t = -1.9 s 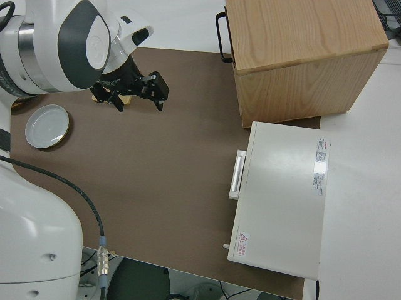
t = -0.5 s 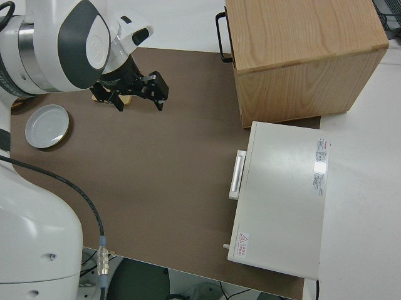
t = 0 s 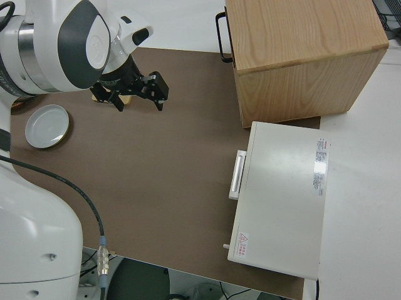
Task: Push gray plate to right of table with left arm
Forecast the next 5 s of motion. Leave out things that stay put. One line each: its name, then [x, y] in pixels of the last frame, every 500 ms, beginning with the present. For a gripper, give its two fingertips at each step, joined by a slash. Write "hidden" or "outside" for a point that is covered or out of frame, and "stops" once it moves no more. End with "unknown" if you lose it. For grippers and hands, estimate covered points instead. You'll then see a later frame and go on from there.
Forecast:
gray plate: [47, 126] [47, 126] [47, 126] [47, 126] [47, 126] [48, 127] [49, 127] [54, 128] [59, 130] [71, 135] [82, 139]
left gripper: outside outside [15, 121]/[13, 123] [26, 126]/[24, 128] [29, 129]/[27, 131] [32, 132]/[30, 134] [35, 134]/[34, 136] [38, 135]/[37, 137] [43, 136]/[42, 139] [55, 142]/[53, 145] [65, 147]/[64, 150]

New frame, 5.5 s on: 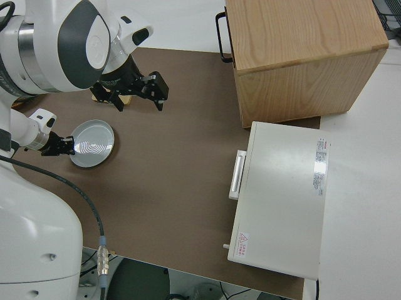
gray plate: [91, 143] [109, 146] [120, 148] [128, 151] [132, 152] stops
left gripper: [75, 152]/[73, 154] [92, 155]/[91, 158] [103, 158]/[102, 161] [112, 161]/[110, 164] [114, 159]/[106, 164] [111, 153]/[91, 162] [76, 135]/[51, 145] [27, 112]/[3, 122] outside outside outside

